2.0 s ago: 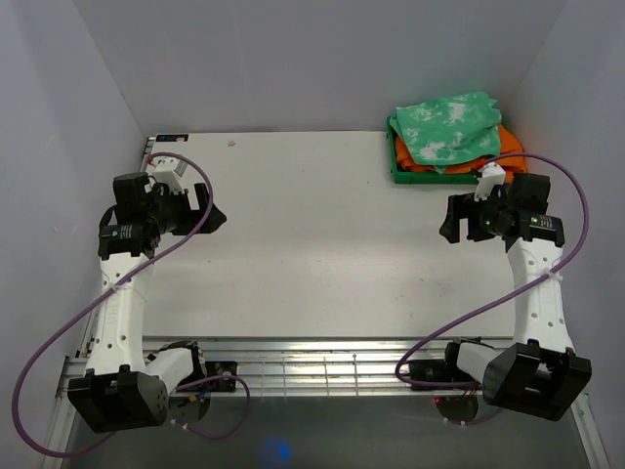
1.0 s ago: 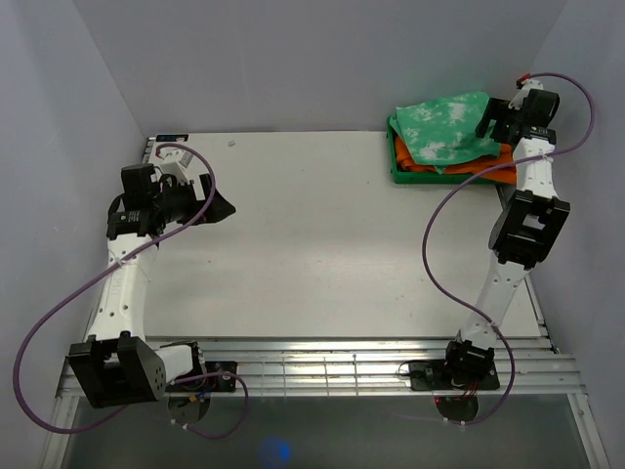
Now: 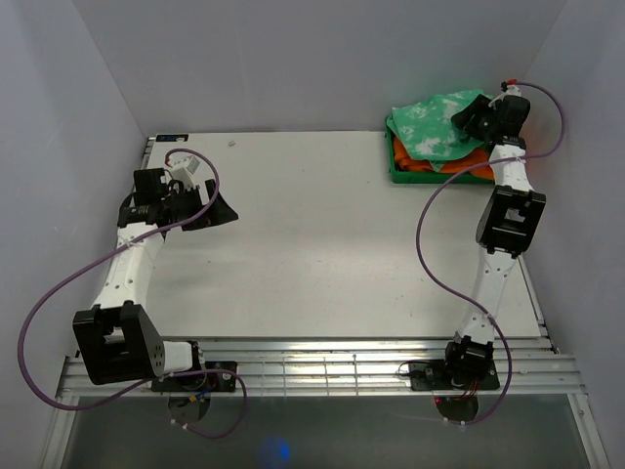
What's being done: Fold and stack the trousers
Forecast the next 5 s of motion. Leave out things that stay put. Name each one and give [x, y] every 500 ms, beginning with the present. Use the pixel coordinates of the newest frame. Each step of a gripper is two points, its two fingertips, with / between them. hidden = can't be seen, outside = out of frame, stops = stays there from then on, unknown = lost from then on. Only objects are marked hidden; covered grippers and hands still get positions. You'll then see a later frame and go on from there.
green tie-dye trousers: [441, 126] [429, 118] [416, 109] [370, 125] [333, 180] [339, 219] [341, 218] [342, 217] [341, 217] [346, 226] [353, 254]
robot's left gripper: [214, 220]/[237, 215] [215, 217]/[238, 213] [203, 201]/[226, 197] [197, 189]/[218, 190] [198, 193]/[219, 199] [244, 231]/[259, 259] [276, 229]/[287, 257] [280, 229]/[291, 256] [279, 231]/[291, 256] [278, 233]/[289, 255] [279, 242]/[288, 268]
robot's right gripper: [451, 117]/[463, 124] [445, 97]/[446, 97] [439, 47]/[440, 48] [363, 40]/[364, 39] [335, 139]/[336, 140] [335, 201]/[336, 201] [332, 171]/[355, 164] [384, 173]/[396, 146] [376, 167]/[376, 164] [378, 166]/[378, 166] [385, 240]/[398, 216]

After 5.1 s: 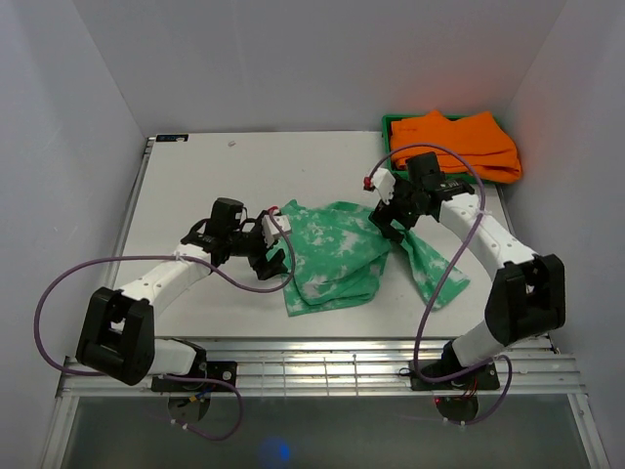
green tie-dye trousers: [353, 257] [352, 253] [351, 249] [350, 244] [359, 254] [367, 251] [370, 247] [366, 243] [359, 251] [356, 249] [356, 243]
robot's left gripper: [278, 243]/[287, 269] [243, 228]/[261, 238] [241, 223]/[260, 231] [247, 217]/[261, 237] [308, 239]/[312, 265] [325, 257]/[323, 280] [323, 260]/[323, 260] [284, 223]/[284, 223] [286, 241]/[286, 241] [295, 238]/[295, 238] [280, 229]/[280, 229]
robot's right gripper: [383, 235]/[397, 210] [332, 279]/[336, 248] [315, 280]/[315, 274] [349, 178]/[349, 178] [377, 217]/[377, 216] [384, 208]/[384, 208] [388, 208]/[388, 208] [398, 197]/[398, 197] [385, 190]/[404, 169] [332, 270]/[337, 240] [369, 224]/[369, 223]

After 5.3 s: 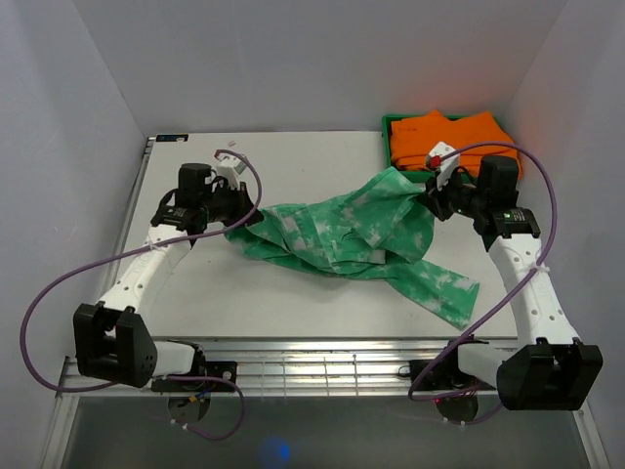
green tie-dye trousers: [356, 239] [312, 246] [309, 251] [309, 254] [307, 254] [305, 254] [308, 236] [294, 228] stops
robot's left gripper: [261, 216]/[261, 216] [173, 233]/[173, 233] [151, 232]/[169, 221] [227, 238]/[233, 267] [258, 291]/[253, 319] [259, 290]/[259, 290] [223, 188]/[223, 188] [152, 163]/[177, 171] [167, 214]/[189, 227] [176, 237]/[196, 246] [174, 237]/[195, 245]
robot's right gripper: [418, 196]/[419, 196] [450, 217]/[450, 217] [445, 226]/[446, 225] [445, 227]/[445, 227] [445, 229]/[446, 229] [446, 230]/[446, 230] [447, 229]/[448, 229] [448, 215]/[470, 202] [448, 280]/[462, 260] [458, 303]/[464, 296] [477, 278]/[484, 272]

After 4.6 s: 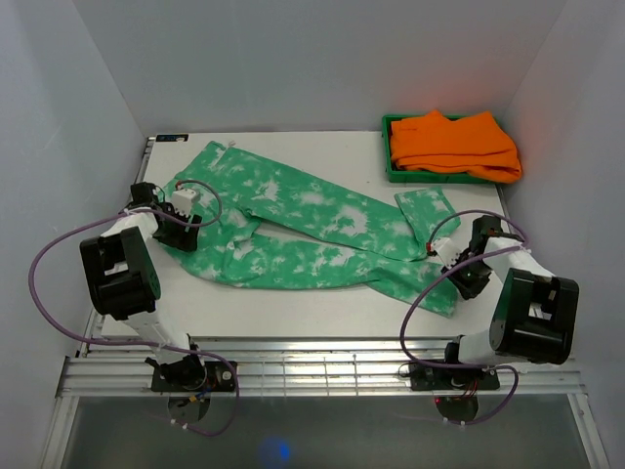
green tie-dye trousers: [290, 227] [290, 227] [290, 227] [292, 226] [306, 225] [306, 225] [309, 223] [311, 221] [309, 225] [302, 249] [299, 251]
robot's left gripper: [176, 238]/[196, 247] [174, 237]/[195, 244] [172, 231]/[194, 238] [165, 233]/[188, 239] [159, 235]/[176, 241] [143, 233]/[165, 240] [145, 225]/[165, 229] [160, 218]/[160, 218] [153, 238]/[153, 238] [130, 267]/[157, 272] [149, 237]/[167, 243]
robot's right gripper: [465, 297]/[466, 295] [470, 278]/[488, 267] [446, 295]/[465, 294] [448, 297]/[448, 297] [483, 273]/[483, 273] [491, 272]/[492, 272] [500, 271]/[500, 270] [517, 240]/[517, 240] [514, 289]/[514, 289] [513, 308]/[536, 290] [477, 288]/[485, 281]

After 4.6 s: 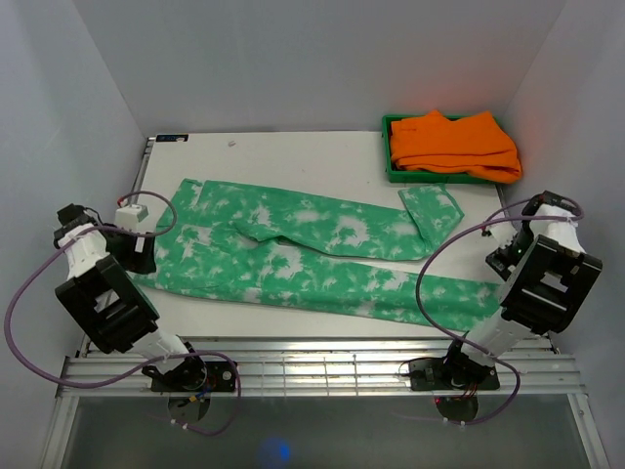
robot's left gripper: [128, 262]/[155, 268] [155, 241]/[173, 245] [147, 252]/[157, 251] [149, 226]/[171, 229] [152, 227]/[174, 230] [155, 238]/[175, 238] [153, 239]/[173, 238] [155, 233]/[176, 234] [164, 233]/[185, 234] [160, 228]/[184, 230] [166, 264]/[189, 267]
robot's right gripper: [516, 296]/[539, 279] [476, 292]/[482, 286] [460, 268]/[469, 263] [406, 193]/[422, 187] [382, 202]/[399, 195] [400, 198]/[400, 198] [486, 230]/[499, 233] [475, 229]/[490, 230] [443, 228]/[453, 228] [455, 242]/[468, 234] [455, 299]/[467, 290]

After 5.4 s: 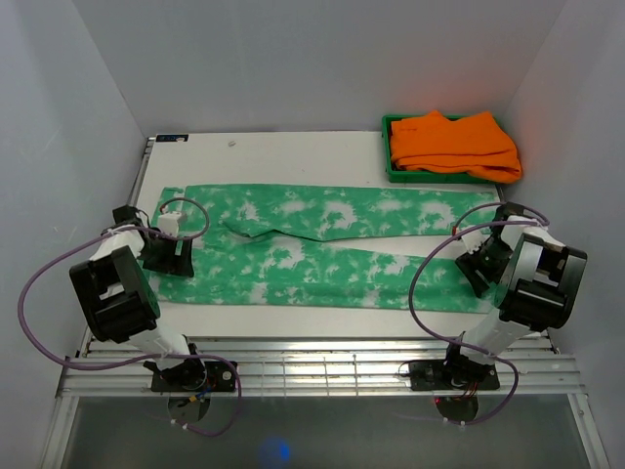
green tie-dye trousers: [305, 247] [305, 247] [305, 248] [305, 249] [308, 256] [311, 262] stops
robot's left gripper: [169, 270]/[192, 274] [163, 247]/[185, 255] [172, 292]/[190, 299] [152, 212]/[173, 220] [170, 223]/[187, 225] [163, 235]/[184, 241] [147, 171]/[168, 183] [156, 181]/[172, 191] [154, 175]/[165, 192] [167, 193]/[175, 211] [180, 211]/[180, 211]
robot's right gripper: [479, 295]/[496, 283] [477, 268]/[486, 260] [469, 308]/[475, 301] [466, 216]/[476, 209] [448, 223]/[456, 219] [457, 255]/[471, 244] [473, 220]/[487, 198] [483, 226]/[485, 210] [483, 225]/[483, 225] stops

